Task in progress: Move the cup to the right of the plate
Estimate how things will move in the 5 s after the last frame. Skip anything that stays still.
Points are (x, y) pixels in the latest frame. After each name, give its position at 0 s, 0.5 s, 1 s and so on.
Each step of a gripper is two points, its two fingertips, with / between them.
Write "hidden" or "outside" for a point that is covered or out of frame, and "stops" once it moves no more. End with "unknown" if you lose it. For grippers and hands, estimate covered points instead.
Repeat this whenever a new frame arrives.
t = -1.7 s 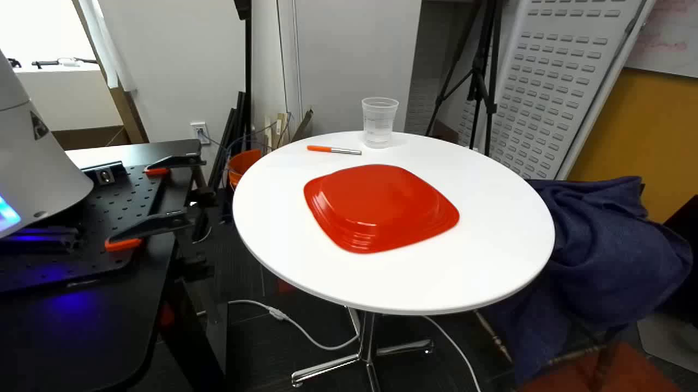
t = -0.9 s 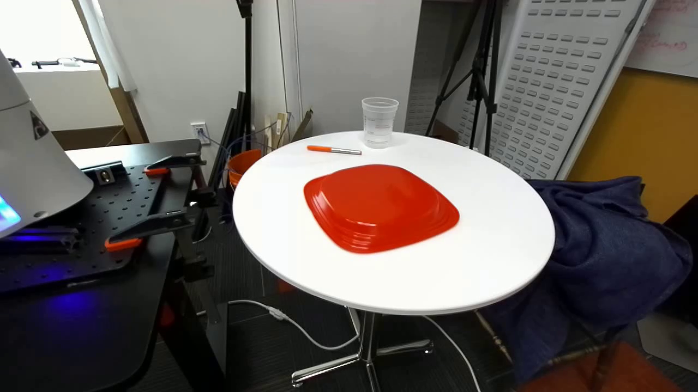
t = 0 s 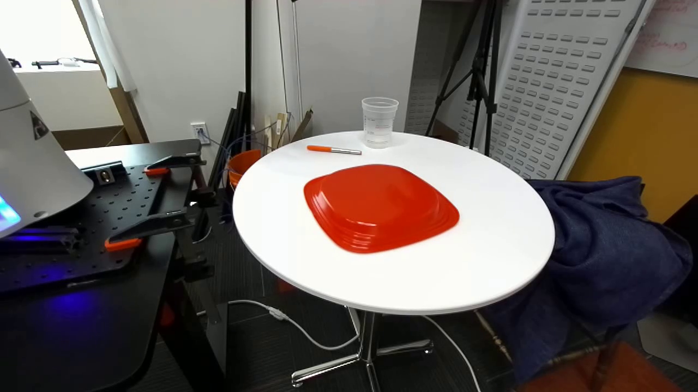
gripper: outside (331, 4)/(317, 12) (348, 32)/(329, 35) (367, 41)/(344, 45) (366, 43)/(343, 47) (385, 33)/(361, 38) (398, 56)/(374, 53) (394, 90)/(372, 80) (404, 89)/(383, 78) (404, 99)/(384, 87) (396, 111)/(379, 97)

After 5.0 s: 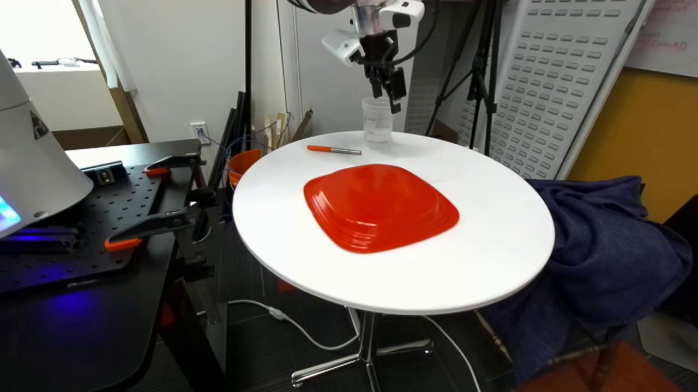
clear plastic measuring cup: (378, 122) (378, 122) (378, 122) (380, 121) (385, 119) (392, 112) (405, 101) (414, 97) (420, 93) (432, 90) (447, 94)
gripper: (396, 111)/(379, 97) (397, 119)/(381, 104) (398, 124)/(385, 112) (394, 123)/(391, 120) (394, 120)/(393, 119) (401, 111)/(400, 111) (415, 97)/(414, 97) (423, 94)/(423, 93) (429, 92)/(428, 91) (442, 89)/(441, 87) (458, 95)/(457, 94)

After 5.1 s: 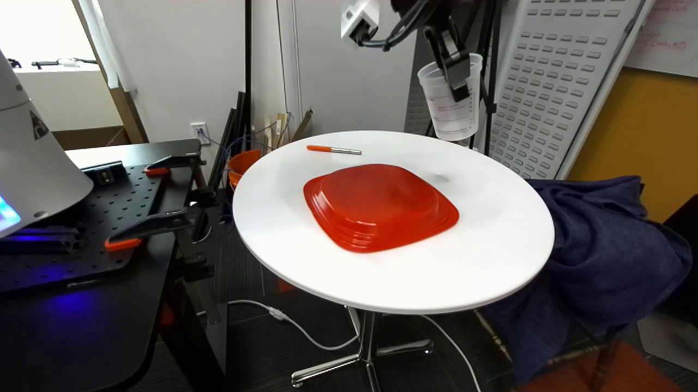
clear plastic measuring cup: (452, 96) (462, 107) (473, 118) (481, 130) (483, 149) (484, 167) (486, 183) (487, 194) (489, 204) stops
gripper: (463, 98)/(462, 96) (480, 108)/(479, 106) (482, 124)/(481, 122) (493, 141)/(492, 139) (507, 168)/(507, 165) (497, 175)/(497, 173) (492, 197)/(492, 194) (499, 211)/(499, 208) (496, 218)/(496, 213) (504, 231)/(500, 199) (500, 227)/(494, 183)

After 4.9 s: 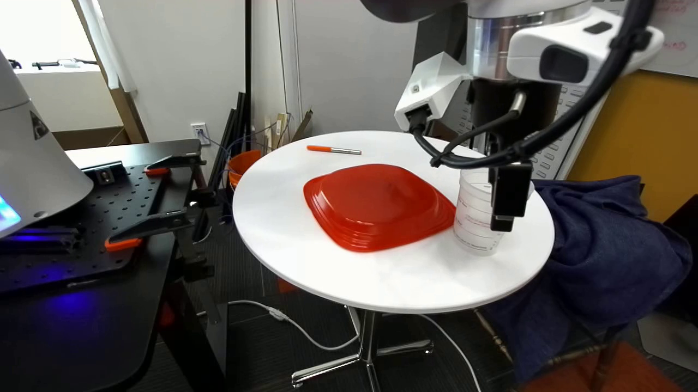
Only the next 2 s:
gripper: (503, 229)/(497, 185) (489, 217)/(489, 176) (491, 160)/(484, 131) (490, 104)/(472, 87) (469, 69)/(446, 59)

